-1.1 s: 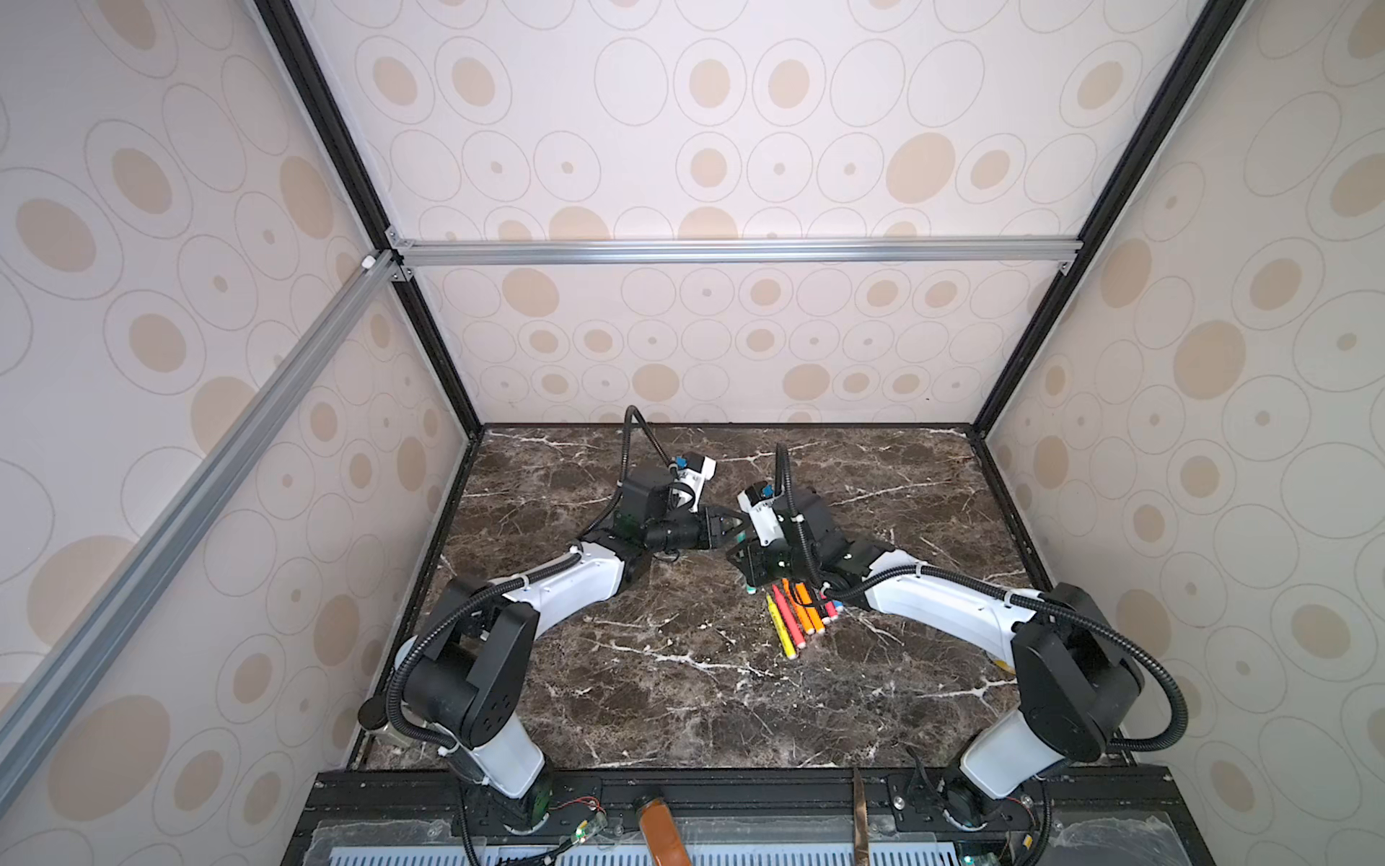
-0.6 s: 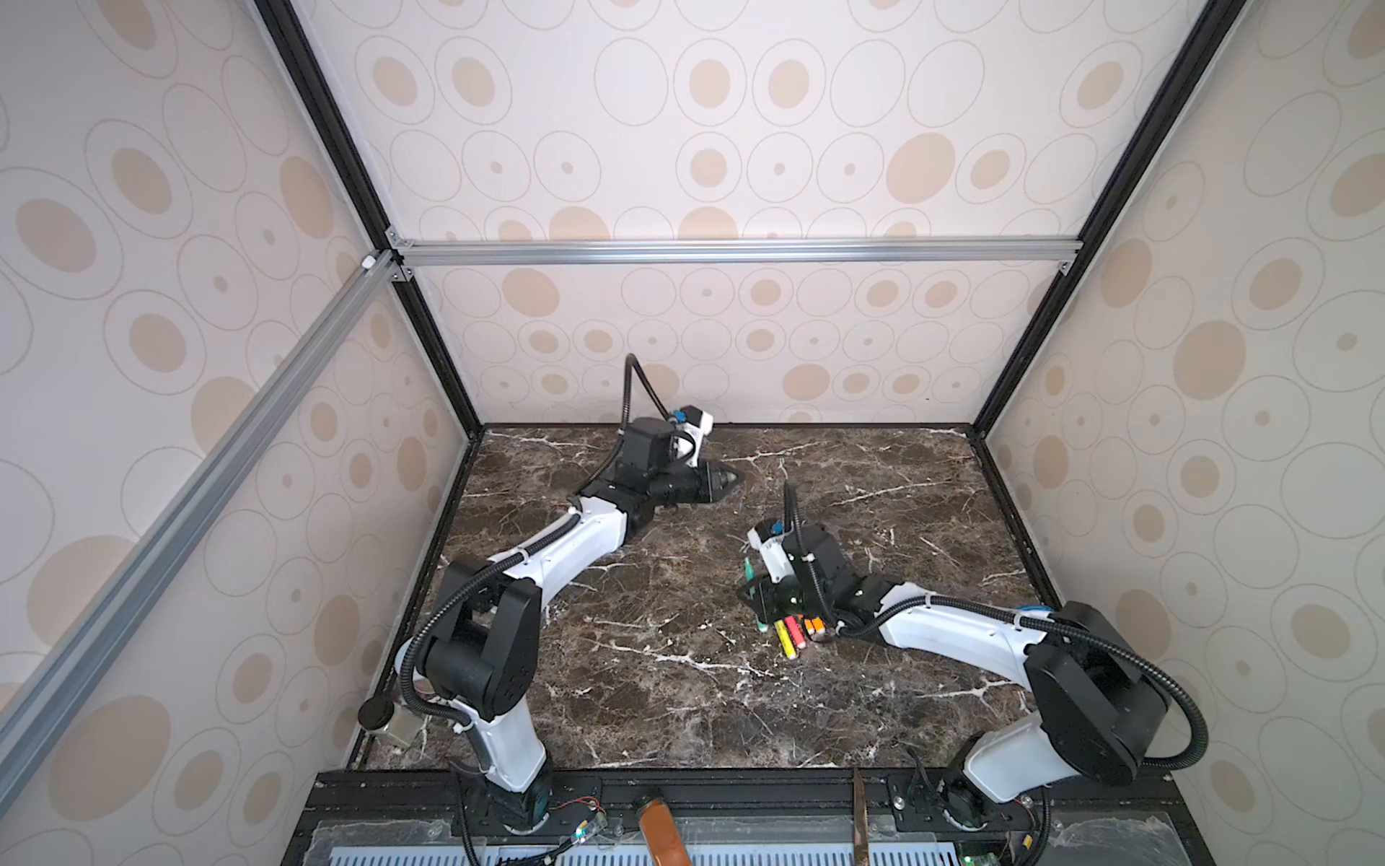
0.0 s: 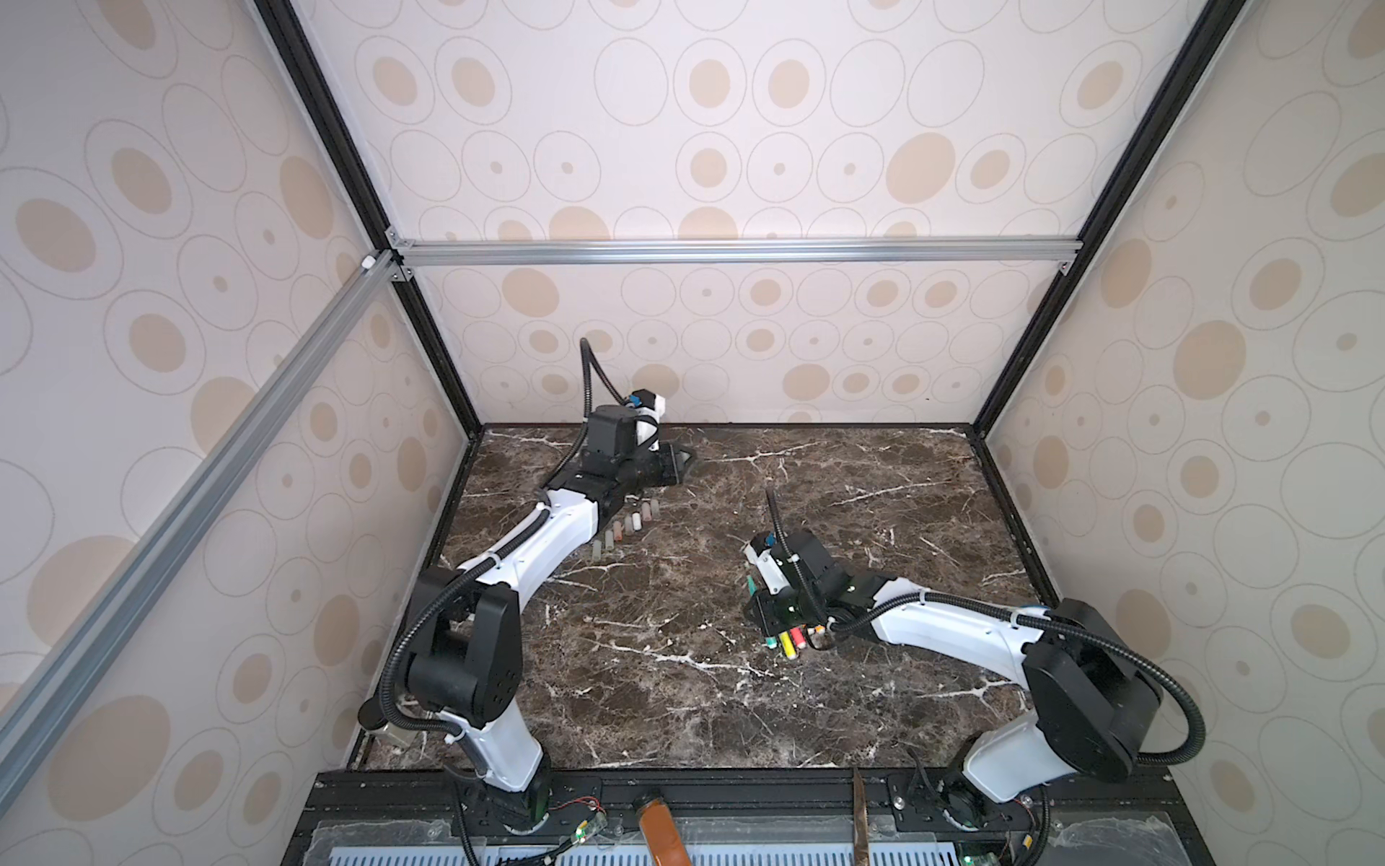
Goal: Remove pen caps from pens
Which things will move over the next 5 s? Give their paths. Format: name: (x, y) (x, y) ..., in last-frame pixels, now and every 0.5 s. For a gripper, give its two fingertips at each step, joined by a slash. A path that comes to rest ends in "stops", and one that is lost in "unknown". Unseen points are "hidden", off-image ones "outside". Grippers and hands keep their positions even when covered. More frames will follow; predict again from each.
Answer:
robot's left gripper: (686, 454)/(693, 453) (600, 503)/(607, 502) (598, 511)/(605, 509) (594, 511)/(601, 509) (592, 509)/(599, 507) (590, 509)/(598, 507) (587, 508)/(594, 506) (583, 518)/(590, 516) (576, 553)/(583, 550) stops
robot's right gripper: (746, 612)/(752, 610) (756, 630)/(762, 628) (758, 629)/(769, 625) (759, 618)/(768, 615) (761, 631)/(772, 627) (765, 627)/(771, 625) (764, 620)/(772, 617) (763, 610)/(776, 604) (767, 584)/(780, 578) stops

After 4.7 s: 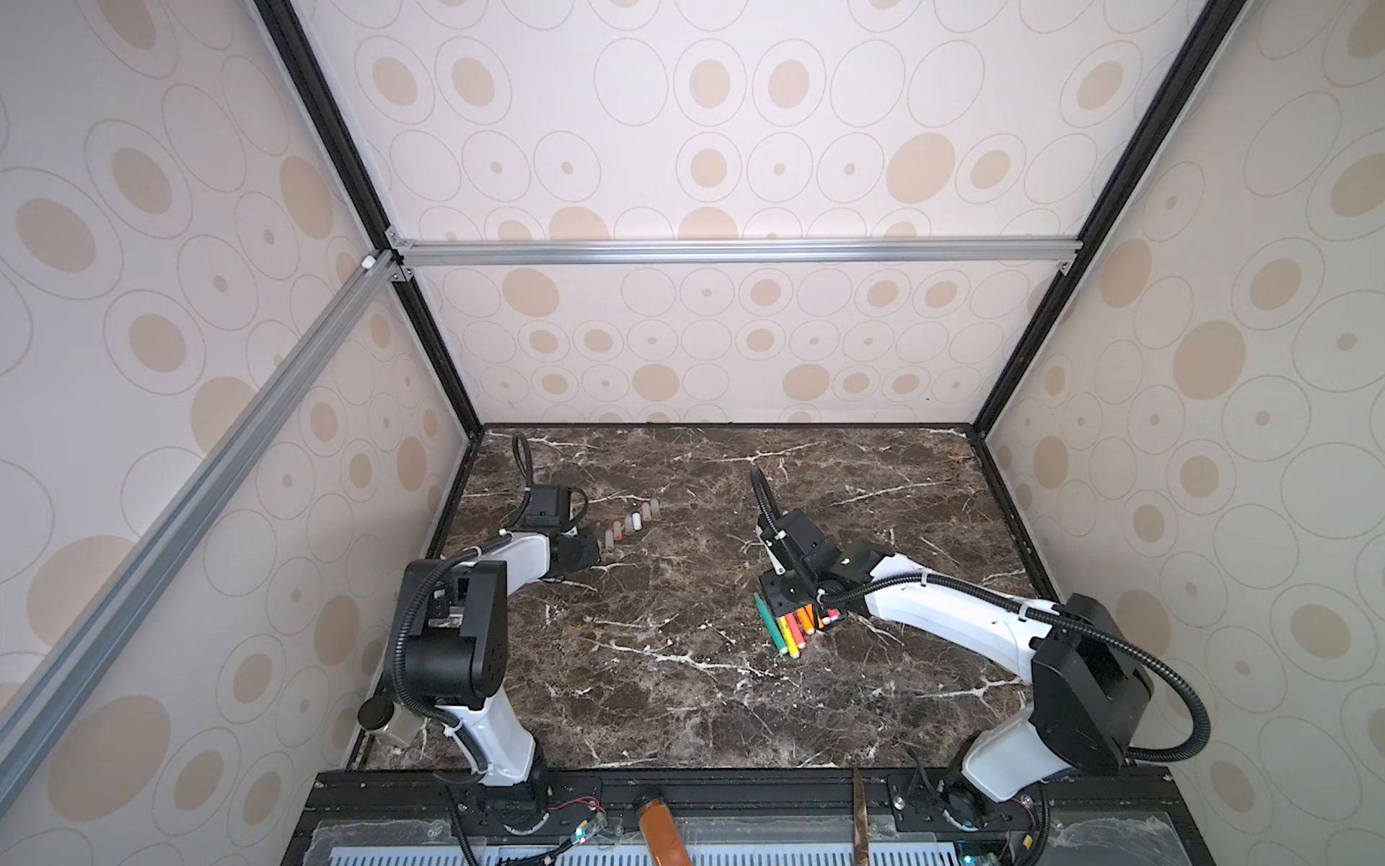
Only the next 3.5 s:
robot's left gripper: (581, 556)/(589, 554) (581, 558)/(589, 555) (577, 557)/(591, 553) (563, 531)/(581, 526) (500, 543)/(555, 522) (499, 561)/(555, 546) (516, 546)/(572, 539) (518, 543)/(574, 538)
robot's right gripper: (770, 588)/(783, 582) (770, 588)/(783, 583) (770, 589)/(783, 583) (763, 588)/(800, 572) (843, 539)/(900, 529) (903, 560)/(962, 566) (891, 541)/(946, 547) (891, 540)/(945, 546)

